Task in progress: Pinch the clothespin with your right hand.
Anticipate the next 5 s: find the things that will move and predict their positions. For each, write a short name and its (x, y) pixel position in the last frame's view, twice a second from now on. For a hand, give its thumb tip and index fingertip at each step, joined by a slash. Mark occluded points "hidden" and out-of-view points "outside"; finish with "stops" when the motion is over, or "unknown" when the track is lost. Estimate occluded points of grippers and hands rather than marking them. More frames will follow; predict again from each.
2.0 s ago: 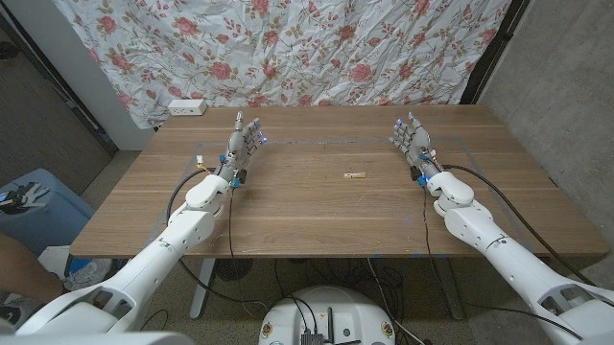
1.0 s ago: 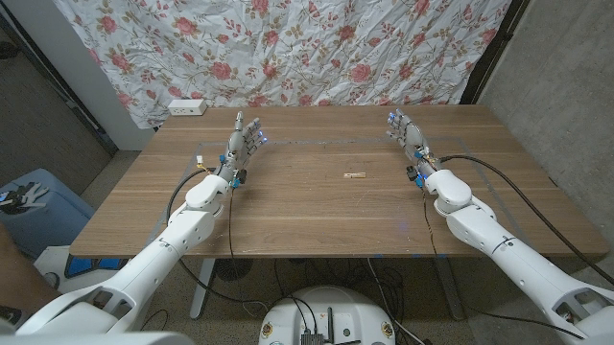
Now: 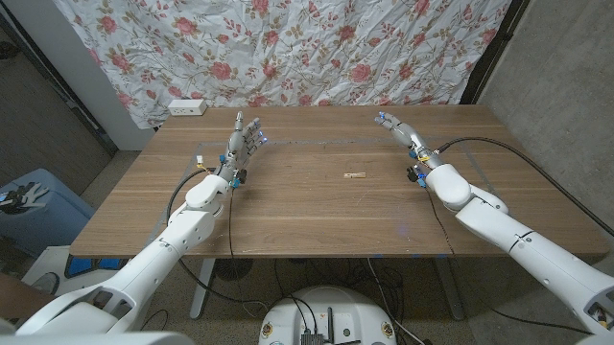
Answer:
right robot hand: (376, 119)/(380, 113) (366, 127)/(375, 112) (361, 136)/(369, 116) (361, 144)/(366, 120) (361, 152)/(364, 127) (359, 159)/(363, 134) (358, 167)/(360, 142) (358, 175)/(358, 151) (359, 179)/(357, 157) (360, 181)/(356, 162) (359, 181)/(355, 165)

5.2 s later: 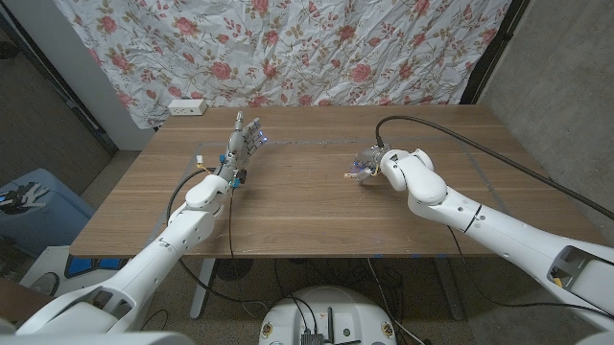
wooden clothespin: (355, 175) (355, 175) (355, 175) (355, 175) (355, 175) (355, 175) (355, 175) (355, 175) (355, 172) (356, 166) (357, 158)
right robot hand: (359, 181)/(355, 167) (360, 180)/(356, 168) (359, 180)/(356, 169) (359, 180)/(356, 170) (360, 180)/(357, 171) (361, 179)/(358, 172) (361, 179)/(357, 172) (361, 177)/(357, 172) (361, 174)/(358, 169) (362, 168)/(359, 162) (363, 161)/(361, 155)

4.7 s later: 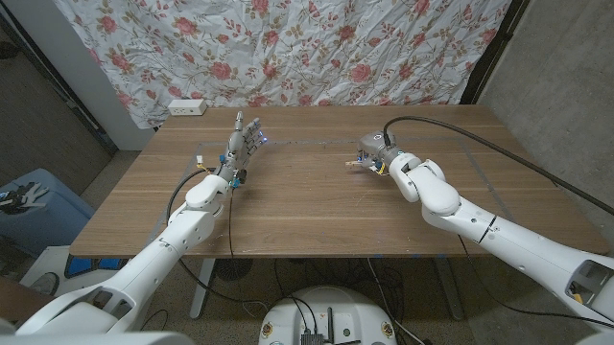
wooden clothespin: (356, 163) (357, 155) (357, 153) (357, 151) (357, 150) (358, 148) (359, 148) (359, 147) (358, 146) stops
right robot hand: (363, 165)/(360, 159) (364, 158)/(362, 152) (364, 156)/(362, 150) (364, 155)/(363, 149) (364, 154)/(364, 149) (364, 154)/(365, 149) (364, 154)/(366, 149) (363, 154)/(365, 148) stops

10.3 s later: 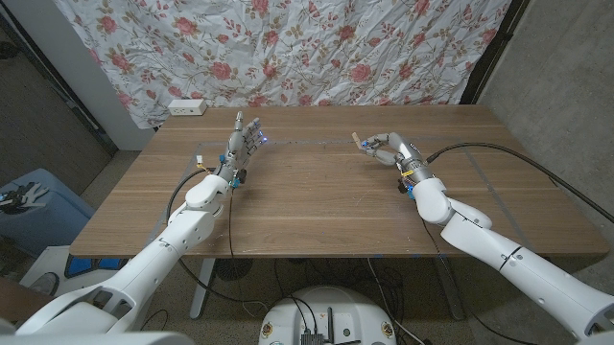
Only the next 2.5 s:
wooden clothespin: (358, 142) (357, 146) (362, 173) stops

